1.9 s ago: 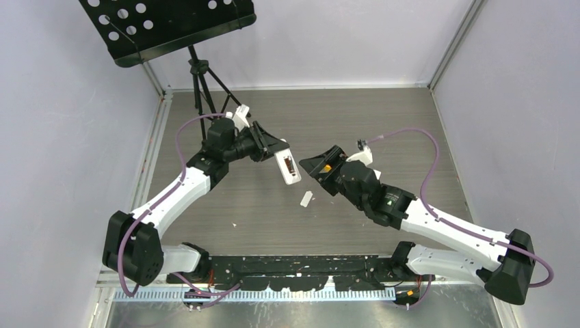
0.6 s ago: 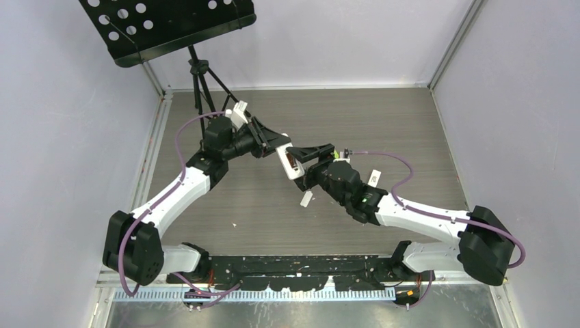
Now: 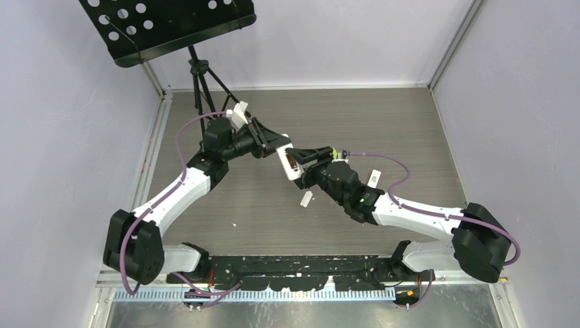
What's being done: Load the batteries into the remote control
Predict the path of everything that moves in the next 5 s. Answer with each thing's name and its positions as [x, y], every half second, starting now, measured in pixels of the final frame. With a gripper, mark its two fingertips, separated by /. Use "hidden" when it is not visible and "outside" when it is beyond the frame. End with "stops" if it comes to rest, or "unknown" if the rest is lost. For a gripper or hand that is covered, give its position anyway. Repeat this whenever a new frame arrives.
white remote control: [288, 159] [289, 158] [289, 157] [289, 157] [286, 161] [283, 163] [280, 163] [269, 165] [244, 170] [226, 173] [223, 172]
robot's left gripper: [288, 143]/[290, 140] [289, 145]/[290, 142] [290, 141]/[290, 137] [288, 143]/[289, 139] [288, 143]/[290, 142] [288, 149]/[290, 148] [286, 147]/[288, 146] [272, 149]/[275, 149] [230, 155]/[235, 154] [224, 156]/[229, 155] [220, 155]/[225, 154]
robot's right gripper: [287, 150]/[286, 165] [290, 151]/[290, 162] [290, 148]/[291, 160] [300, 153]/[307, 162] [294, 162]/[307, 162] [287, 168]/[299, 167] [286, 165]/[291, 164] [282, 164]/[296, 164] [268, 148]/[281, 151] [264, 150]/[274, 151] [271, 149]/[271, 149]

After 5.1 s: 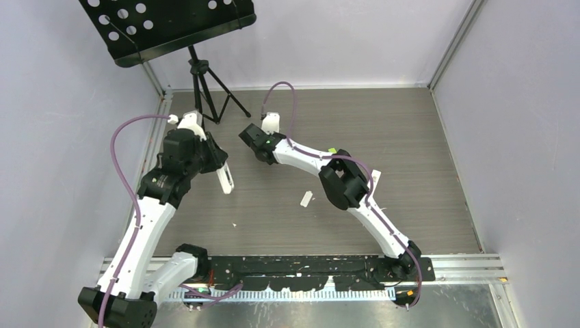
white remote control: [223, 172] [231, 171] [236, 171] [237, 170] stops
robot's left gripper: [220, 155]/[225, 154] [229, 154]/[234, 153] [234, 154]/[239, 153] [235, 153]/[240, 152] [236, 154]/[240, 153] [235, 154]/[240, 153] [236, 154]/[241, 153] stops
robot's right gripper: [272, 149]/[272, 149] [302, 161]/[303, 161] [332, 184]/[332, 184] [329, 193]/[332, 195] [328, 181]/[338, 182] [327, 187]/[333, 180] [327, 196]/[330, 188] [322, 199]/[325, 189] [317, 195]/[320, 185] [316, 188]/[317, 186] [319, 192]/[321, 188]

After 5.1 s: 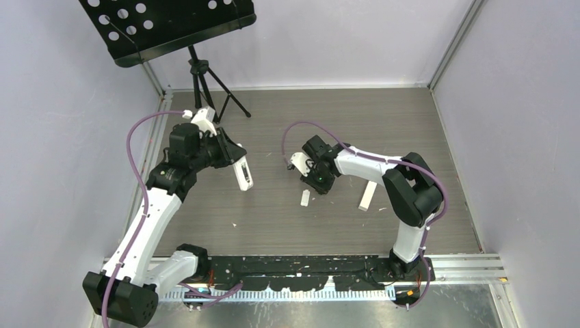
white remote control: [241, 168] [253, 168] [275, 171] [296, 174] [297, 174] [299, 173] [301, 164] [303, 142] [305, 128] stops
small dark battery: hidden hidden hidden [300, 178] [301, 178] hidden [305, 163] [307, 144] [308, 130] stops
robot's left gripper: [240, 151]/[244, 150] [252, 154]/[256, 152] [288, 162]/[291, 160] [298, 159]/[300, 157] [299, 160]/[301, 158] [300, 160]/[301, 158] [301, 153]/[302, 150] [298, 122]/[297, 119] [299, 115]/[296, 110] stops
robot's right gripper: [321, 192]/[322, 190] [318, 184]/[318, 184] [304, 182]/[304, 182] [305, 184]/[305, 184] [303, 182]/[304, 182] [299, 182]/[306, 180] [306, 160]/[317, 159] [321, 144]/[333, 152] [310, 132]/[316, 142] [310, 129]/[314, 135] [313, 129]/[315, 134]

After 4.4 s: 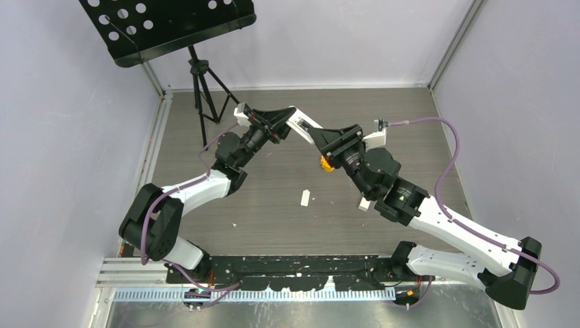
white remote control: [305, 126] [306, 126] [307, 126] [306, 134] [303, 146] [299, 158] [270, 169] [256, 178] [262, 192] [273, 193] [269, 197]
small dark battery: [307, 128] [308, 128] [309, 129] [307, 138] [304, 151] [301, 165] [273, 174] [260, 182] [267, 195] [278, 195] [274, 198]
robot's left gripper: [298, 113]/[296, 109] [300, 114]/[297, 110] [303, 113]/[301, 109] [303, 116]/[303, 113] [297, 127]/[299, 126] [298, 143]/[300, 144] [263, 153]/[267, 153] [252, 164]/[256, 163] [257, 184]/[260, 181] [267, 181]/[270, 178] [251, 192]/[261, 184]
robot's right gripper: [310, 129]/[314, 136] [312, 128]/[315, 133] [313, 133]/[316, 138] [313, 141]/[318, 146] [309, 150]/[318, 156] [316, 159]/[328, 162] [301, 185]/[314, 187] [302, 185]/[309, 186] [305, 185]/[312, 186] stops

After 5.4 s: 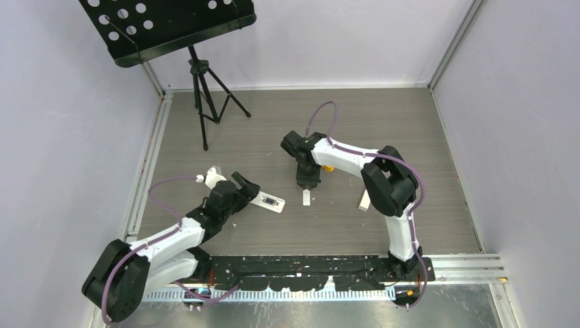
small white battery cover: [306, 197] [306, 197] [306, 196] [301, 189] [294, 177] [291, 171] [293, 161] [296, 151] [296, 148] [295, 153] [301, 152]
robot's left gripper: [243, 197]/[257, 185] [237, 199]/[254, 186] [236, 196]/[253, 184] [255, 189]/[271, 182] [287, 184]/[294, 182] [295, 184]/[295, 184] [292, 165]/[292, 165] [295, 150]/[296, 151] [297, 148]/[297, 148] [291, 140]/[300, 156] [283, 147]/[298, 164]
robot's right gripper: [306, 188]/[310, 188] [305, 189]/[310, 190] [307, 189]/[309, 189] [303, 182]/[305, 182] [295, 168]/[297, 169] [291, 166]/[296, 168] [301, 147]/[309, 158] [300, 137]/[303, 148] [299, 142]/[300, 147] [300, 147]/[300, 148] [304, 146]/[304, 146]

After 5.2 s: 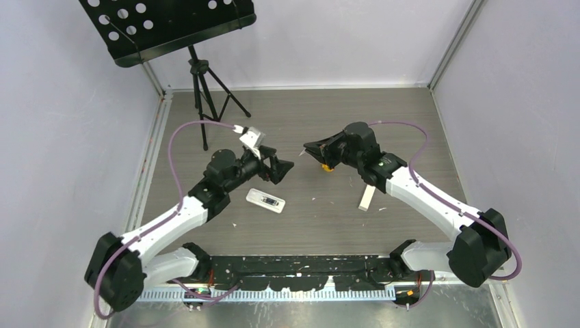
small white battery cover: [303, 151] [296, 165] [289, 178] [282, 192] [278, 195] [274, 198] stops
robot's left gripper: [276, 150]/[293, 162] [237, 186]/[254, 178] [245, 199]/[254, 194] [249, 202]/[258, 198] [242, 202]/[256, 196] [242, 205]/[256, 199] [243, 202]/[256, 197] stops
robot's right gripper: [306, 147]/[307, 148] [308, 164]/[308, 165] [305, 171]/[305, 172] [284, 188]/[284, 189] [271, 203]/[272, 203] [269, 196]/[270, 196] stops

